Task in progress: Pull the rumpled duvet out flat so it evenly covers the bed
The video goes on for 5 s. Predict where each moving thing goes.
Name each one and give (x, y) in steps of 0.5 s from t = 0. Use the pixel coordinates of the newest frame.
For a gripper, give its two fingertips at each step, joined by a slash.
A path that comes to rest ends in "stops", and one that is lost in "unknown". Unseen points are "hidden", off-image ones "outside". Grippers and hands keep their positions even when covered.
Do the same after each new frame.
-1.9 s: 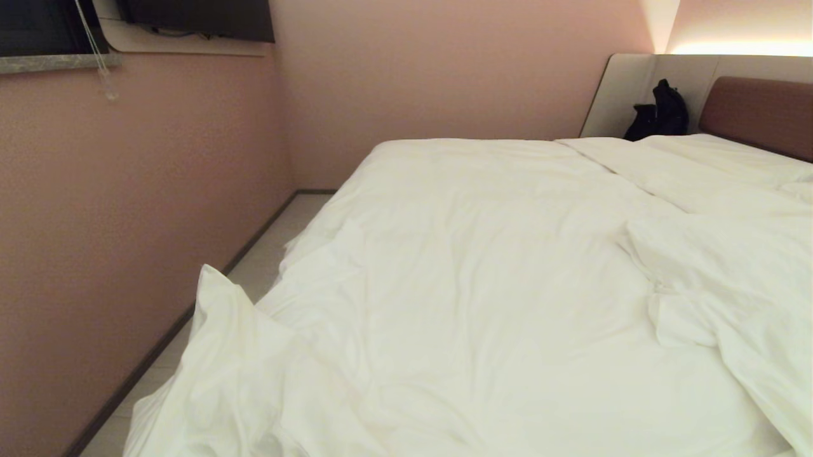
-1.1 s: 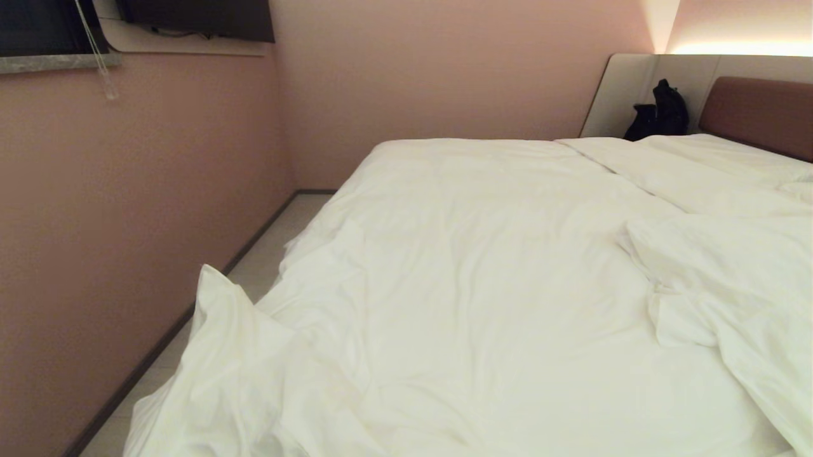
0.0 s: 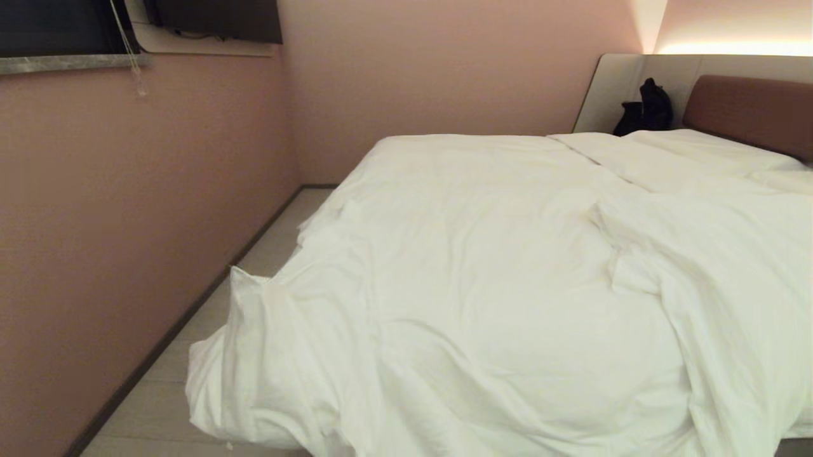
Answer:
white duvet: (521, 302) (520, 287) stops
robot's left gripper: outside outside outside outside outside (43, 367)/(45, 366) (212, 196)/(213, 195) (254, 216)/(255, 215) (257, 228)/(258, 227) (262, 230)/(263, 228) (262, 240)/(276, 220)

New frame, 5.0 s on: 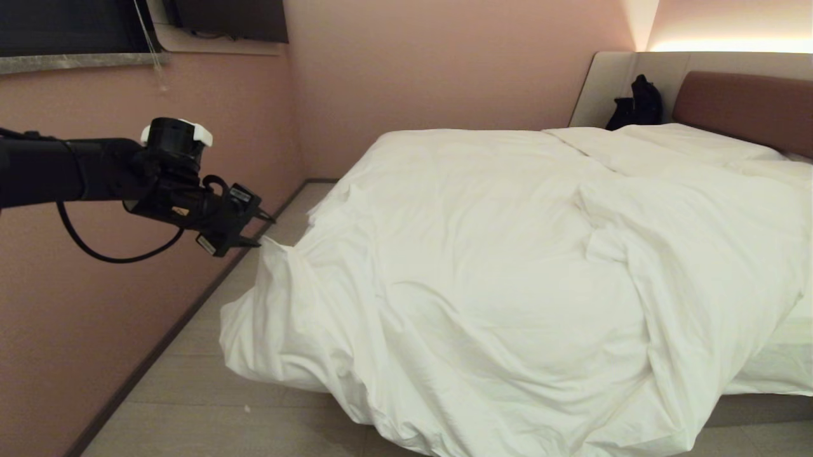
white duvet: (517, 282) (517, 282) (517, 282) (517, 282) (517, 282) (517, 282) (517, 282) (516, 282) (511, 284) (501, 286) (483, 290)
robot's left gripper: (262, 240)/(276, 220) (264, 257)/(287, 221) (265, 270)/(292, 230) (265, 273)/(293, 231) (269, 267)/(289, 238) (278, 253)/(279, 251) (278, 261)/(279, 259) (268, 268)/(269, 266) (223, 277)/(225, 274) (150, 292)/(153, 289) (87, 328)/(90, 325)

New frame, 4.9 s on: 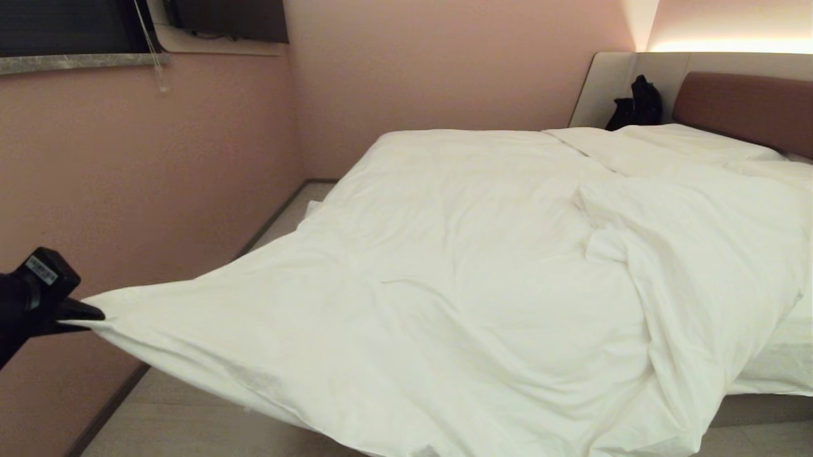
white duvet: (489, 288) (468, 294) (450, 299) (435, 304) (428, 305) (427, 306) (428, 307) (427, 307) (441, 307) (477, 299) (486, 297)
robot's left gripper: (105, 314)/(107, 311) (54, 348)/(57, 345) (38, 382)/(42, 378) outside outside outside outside outside outside outside outside

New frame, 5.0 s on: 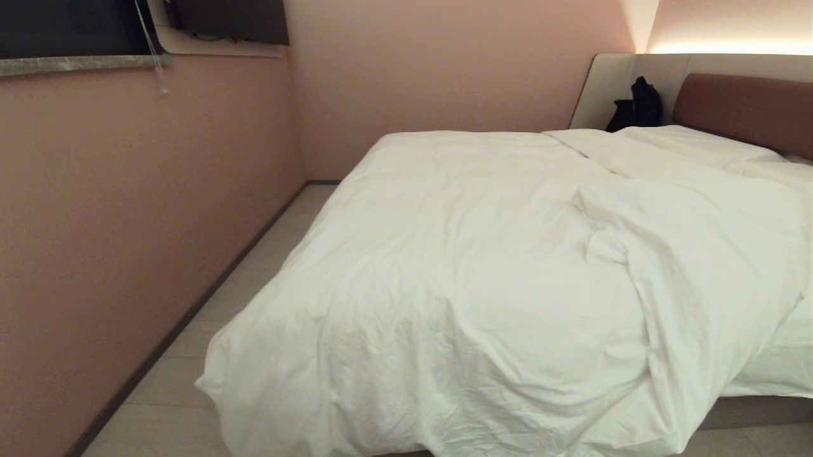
robot's left gripper: outside outside outside (1, 321)/(3, 319) (11, 325)/(13, 323) outside outside outside outside outside outside

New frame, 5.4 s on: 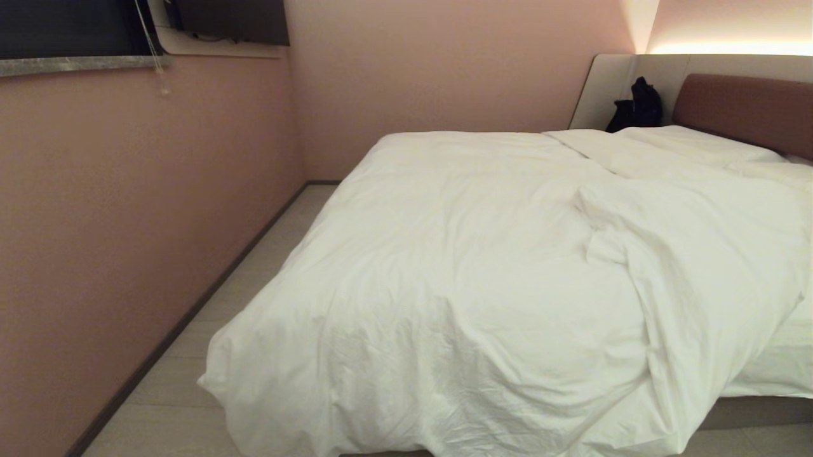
white duvet: (486, 297) (486, 297) (473, 297) (452, 296) (419, 296) (385, 295) (352, 294) (320, 294) (289, 294) (264, 294) (252, 293)

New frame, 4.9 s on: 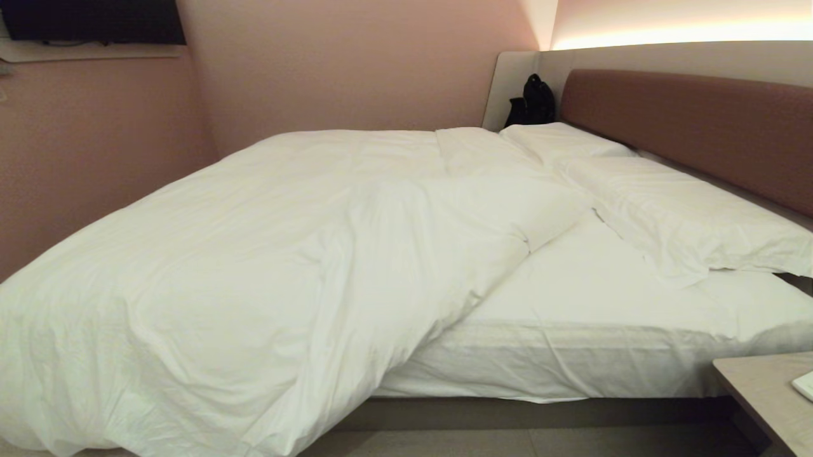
robot's right gripper: outside outside outside outside outside outside (714, 216)/(714, 216) (584, 213)/(584, 213) (528, 231)/(529, 231) (501, 245)/(501, 245) (483, 256)/(500, 259)

